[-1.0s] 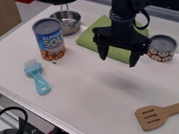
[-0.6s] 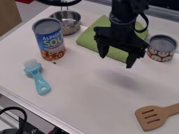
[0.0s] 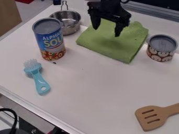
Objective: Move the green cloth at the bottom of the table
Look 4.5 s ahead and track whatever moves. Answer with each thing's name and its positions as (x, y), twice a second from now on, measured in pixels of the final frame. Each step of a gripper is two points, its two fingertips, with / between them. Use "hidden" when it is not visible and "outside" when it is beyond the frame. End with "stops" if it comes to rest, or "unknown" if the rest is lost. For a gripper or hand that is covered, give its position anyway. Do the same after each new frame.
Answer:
green cloth: (114, 39) (114, 39) (114, 39) (110, 47) (105, 61) (99, 74) (96, 88) (97, 99) (98, 101) (98, 101)
black robot gripper: (96, 29)/(117, 36) (104, 28)/(121, 34) (111, 34)/(117, 37) (108, 47)/(111, 48) (102, 60)/(105, 61) (96, 74)/(100, 75) (93, 87)/(96, 88) (95, 98)/(99, 100) (90, 87)/(102, 92) (88, 58)/(112, 65)

